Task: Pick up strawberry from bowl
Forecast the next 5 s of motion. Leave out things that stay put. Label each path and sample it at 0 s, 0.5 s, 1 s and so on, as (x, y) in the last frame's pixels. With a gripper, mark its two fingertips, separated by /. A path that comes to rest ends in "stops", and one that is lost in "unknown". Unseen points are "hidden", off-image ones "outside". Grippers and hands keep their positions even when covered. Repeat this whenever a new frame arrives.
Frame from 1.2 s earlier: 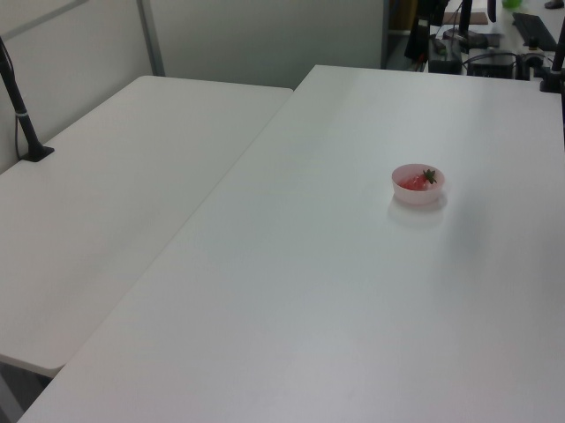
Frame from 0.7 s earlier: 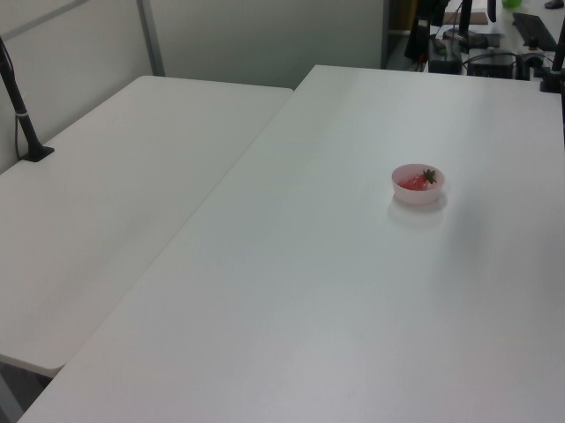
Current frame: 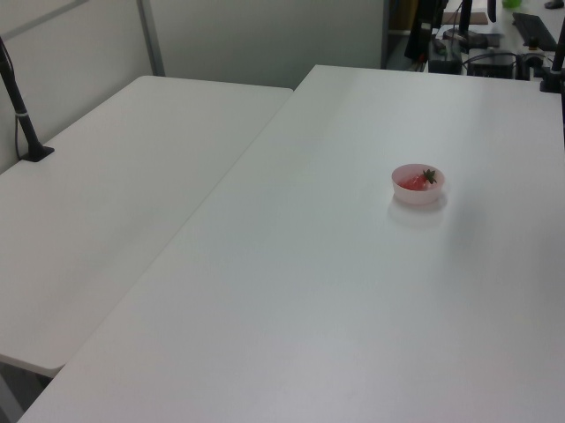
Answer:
red strawberry: (418, 182) (418, 182) (418, 182) (418, 182) (420, 183) (423, 183) (424, 178) (427, 164) (427, 137) (427, 135) (426, 145)
gripper: (434, 30)/(425, 42) (433, 75)/(437, 92) (425, 138)/(434, 156) (412, 173)/(421, 189) (409, 181)/(418, 196) (411, 185)/(416, 194) (410, 178)/(414, 187) (414, 164)/(418, 172) (415, 133)/(416, 141) (416, 133)/(416, 141) (416, 138)/(416, 150)

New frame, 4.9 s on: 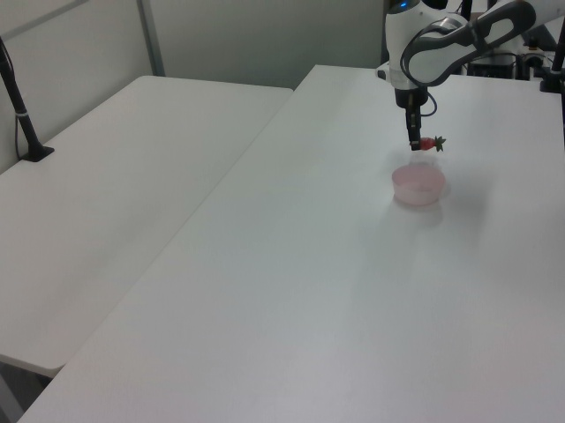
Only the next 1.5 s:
gripper: (416, 141)/(416, 150) (414, 103)/(407, 122) (438, 52)/(429, 69) (432, 41)/(419, 56)

